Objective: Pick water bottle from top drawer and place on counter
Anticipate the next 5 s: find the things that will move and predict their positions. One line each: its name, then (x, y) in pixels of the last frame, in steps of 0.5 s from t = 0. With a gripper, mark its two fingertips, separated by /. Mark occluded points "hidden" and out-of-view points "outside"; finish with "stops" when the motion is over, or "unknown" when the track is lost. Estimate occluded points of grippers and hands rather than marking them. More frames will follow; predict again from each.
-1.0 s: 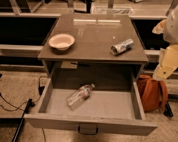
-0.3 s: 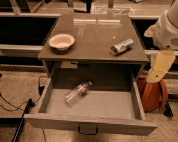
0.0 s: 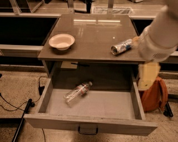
clear plastic water bottle: (78, 94) (79, 96) (78, 95) (78, 94) (79, 96) (79, 96) (79, 96) (79, 96) (80, 97) (84, 90) (91, 78)
robot gripper with yellow fingers: (131, 42)/(141, 90) (116, 63)/(134, 106) (111, 67)/(130, 107) (100, 68)/(121, 105) (82, 72)/(105, 103) (76, 78)/(99, 105) (70, 83)/(93, 106) (68, 88)/(88, 107) (72, 93)/(83, 104) (76, 87)/(86, 98) (83, 75)/(92, 87)

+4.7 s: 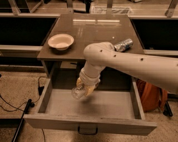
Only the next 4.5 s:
clear plastic water bottle: (85, 88) (94, 74) (90, 61) (81, 50) (81, 45) (85, 41) (88, 36) (88, 38) (88, 41) (89, 43)
robot gripper with yellow fingers: (78, 85)/(86, 95) (86, 71)/(95, 83) (81, 59)/(92, 71) (71, 50)/(85, 60) (72, 45)/(85, 54) (76, 39)/(87, 49) (79, 34)/(90, 44) (79, 35)/(91, 46) (76, 29)/(97, 43) (73, 23)/(101, 39)

